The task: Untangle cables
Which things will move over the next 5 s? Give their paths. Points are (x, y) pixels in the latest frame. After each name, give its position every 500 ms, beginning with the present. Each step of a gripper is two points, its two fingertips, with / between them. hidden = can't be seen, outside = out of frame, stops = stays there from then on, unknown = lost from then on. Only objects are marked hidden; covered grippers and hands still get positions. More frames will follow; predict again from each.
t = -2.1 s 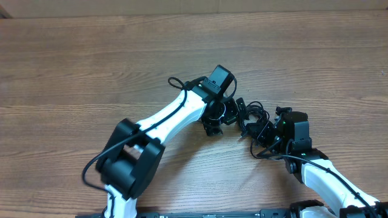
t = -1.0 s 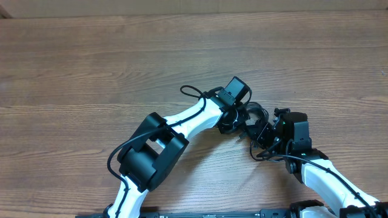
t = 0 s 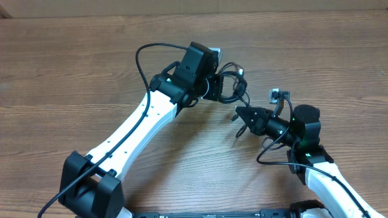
black cable with silver plug: (233, 88) (226, 86) (229, 92) (230, 97) (204, 84) (185, 88) (190, 103) (199, 115) (191, 116) (178, 113) (176, 112)
long black cable with white tag: (232, 88) (225, 86) (227, 93) (229, 98) (202, 84) (182, 88) (186, 104) (195, 116) (187, 116) (173, 113) (171, 111)
short black USB cable: (236, 98) (227, 95) (228, 101) (229, 106) (207, 92) (192, 90) (194, 101) (201, 113) (191, 115) (178, 115) (176, 117)
robot's left gripper: (214, 84)/(214, 85) (201, 81)/(202, 81) (216, 91)/(216, 91) (232, 101)/(233, 101) (206, 80)/(206, 80) (174, 77)/(174, 77) (171, 100)/(171, 100) (190, 112)/(190, 111) (181, 107)/(181, 107) (157, 100)/(157, 100) (162, 102)/(162, 102)
robot's right gripper: (238, 107)/(238, 107) (219, 101)/(219, 101) (221, 99)/(221, 99) (220, 97)/(223, 98) (220, 96)/(233, 103) (225, 98)/(234, 104) (191, 118)/(207, 119) (198, 114)/(219, 117) (205, 128)/(205, 128) (220, 135)/(233, 136) (195, 117)/(216, 116)

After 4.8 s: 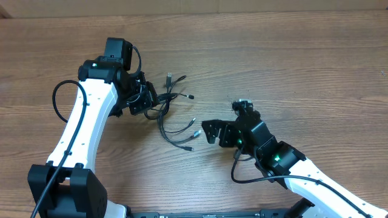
black cable with silver plug: (170, 112) (184, 113) (190, 114) (190, 117) (186, 125) (196, 130) (212, 131) (215, 132) (212, 135) (209, 133) (209, 123)
long black cable with white tag: (166, 111) (178, 112) (183, 116) (184, 117) (178, 117) (189, 124) (212, 128) (213, 130) (211, 133) (204, 127) (181, 113)
short black USB cable: (170, 115) (183, 119) (189, 121) (189, 127) (185, 146) (198, 150) (214, 151) (218, 152) (217, 154) (212, 144) (204, 126)
robot's left gripper: (157, 101)/(157, 101) (172, 105)/(172, 105) (178, 106)/(178, 105) (182, 100)/(182, 100) (160, 103)/(160, 103) (163, 86)/(168, 73) (203, 104)/(215, 107) (210, 110)/(222, 120) (214, 122)/(220, 128) (210, 118)/(210, 118) (159, 101)/(159, 101)
robot's right gripper: (203, 123)/(227, 123) (185, 123)/(203, 120) (183, 114)/(193, 112) (190, 116)/(190, 116) (195, 144)/(195, 144) (208, 134)/(208, 134) (215, 138)/(215, 138) (220, 137)/(220, 137) (218, 135)/(218, 135) (217, 136)/(217, 136) (230, 120)/(230, 120)

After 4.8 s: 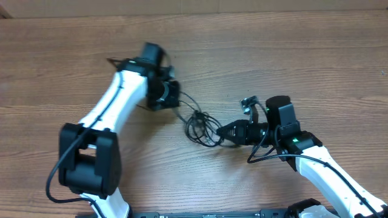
black cable with silver plug: (204, 129) (218, 115) (229, 102) (231, 99) (232, 96) (234, 94) (236, 95) (236, 95) (236, 95) (236, 95) (241, 95)
long black cable with white tag: (194, 119) (162, 104) (136, 93) (134, 96) (132, 98) (129, 100) (126, 98) (126, 97) (126, 96) (126, 96) (132, 100)
short black USB cable: (204, 130) (204, 119) (203, 111) (195, 109) (187, 108) (181, 107) (181, 107) (181, 107) (181, 107) (181, 107) (183, 110)
robot's left gripper: (177, 104)/(177, 104) (147, 97)/(147, 97) (97, 79)/(97, 78) (93, 83)/(97, 76) (129, 100)/(151, 82) (148, 107)/(170, 90) (155, 106)/(168, 92) (162, 104)/(175, 90) (162, 104)/(175, 89) (160, 104)/(174, 89) (161, 102)/(165, 98)
robot's right gripper: (219, 132)/(219, 132) (243, 116)/(243, 116) (289, 96)/(289, 96) (313, 89)/(319, 95) (265, 89)/(284, 101) (220, 103)/(240, 107) (195, 114)/(207, 116) (195, 114)/(201, 116) (192, 118)/(198, 119) (193, 118)/(198, 118) (195, 123)/(195, 123)

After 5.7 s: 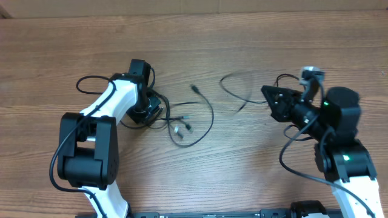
black cable with silver plug: (258, 93) (236, 108) (236, 108) (238, 109) (239, 103) (238, 86) (254, 92) (262, 95) (270, 90) (309, 72) (349, 54)
long black cable with white tag: (155, 114) (153, 115) (152, 115) (151, 115) (149, 115) (144, 115) (125, 123) (119, 128) stops
short black USB cable: (192, 121) (190, 122) (189, 122) (189, 122) (188, 122) (185, 123) (175, 124) (171, 125) stops
robot's left gripper: (147, 118)/(152, 114) (142, 121)/(146, 117) (141, 121)/(144, 118) (142, 121)/(145, 117) (142, 121)/(145, 117) (137, 121)/(140, 118) (114, 131)/(119, 123) (107, 139)/(123, 118) (106, 137)/(122, 115) (102, 133)/(119, 112) (102, 133)/(119, 112)
robot's right gripper: (263, 88)/(263, 88) (290, 71)/(295, 72) (212, 118)/(232, 111) (184, 133)/(195, 120) (175, 132)/(175, 132) (234, 67)/(234, 67) (267, 83)/(267, 83) (272, 95)/(300, 102) (270, 87)/(296, 91) (276, 98)/(276, 98) (334, 52)/(334, 52)

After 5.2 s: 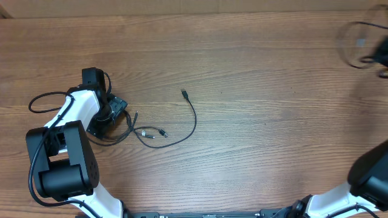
black cable with silver plug: (365, 47) (370, 61) (375, 74) (378, 82) (374, 77) (350, 54) (345, 47) stops
long black cable with white tag: (118, 129) (118, 129) (118, 129) (118, 129) (118, 129) (118, 129) (118, 129) (117, 126) (115, 121) stops
robot's left gripper: (102, 133)/(119, 112) (102, 133)/(119, 112) (102, 133)/(119, 112) (102, 133)/(119, 112) (102, 133)/(119, 112) (102, 133)/(119, 112) (102, 133)/(119, 112) (101, 132)/(118, 110) (116, 111)/(135, 93) (106, 70)/(130, 55) (38, 115)/(59, 84)
robot's right gripper: outside outside (385, 88)/outside outside outside (382, 54)/(383, 55) (376, 53)/outside (299, 45)/(320, 60) (258, 62)/(281, 74) (214, 76)/(237, 82) (154, 112)/(174, 105)

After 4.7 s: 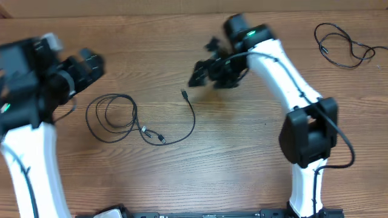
long black cable with white tag: (114, 119) (114, 119) (114, 119) (114, 119) (152, 100) (191, 81) (205, 80) (214, 84) (217, 80) (211, 65) (218, 74)
short black USB cable: (168, 125) (168, 125) (168, 125) (168, 125) (181, 117) (193, 109) (198, 108) (200, 108) (201, 108) (201, 108) (223, 110)
robot's left gripper: (72, 82)/(97, 61) (39, 123)/(58, 90) (46, 129)/(64, 96) (52, 131)/(70, 98) (54, 133)/(71, 100) (61, 133)/(77, 100) (106, 106)/(126, 82) (171, 90)/(186, 69) (208, 88)/(208, 88) (154, 57)/(154, 57) (126, 68)/(126, 68)
robot's right gripper: (187, 87)/(209, 88) (127, 126)/(143, 112) (93, 136)/(110, 117) (93, 130)/(110, 116) (112, 123)/(112, 123) (216, 70)/(216, 70) (233, 83)/(233, 83) (236, 74)/(236, 74) (234, 76)/(234, 76) (283, 73)/(283, 73) (315, 74)/(320, 77)

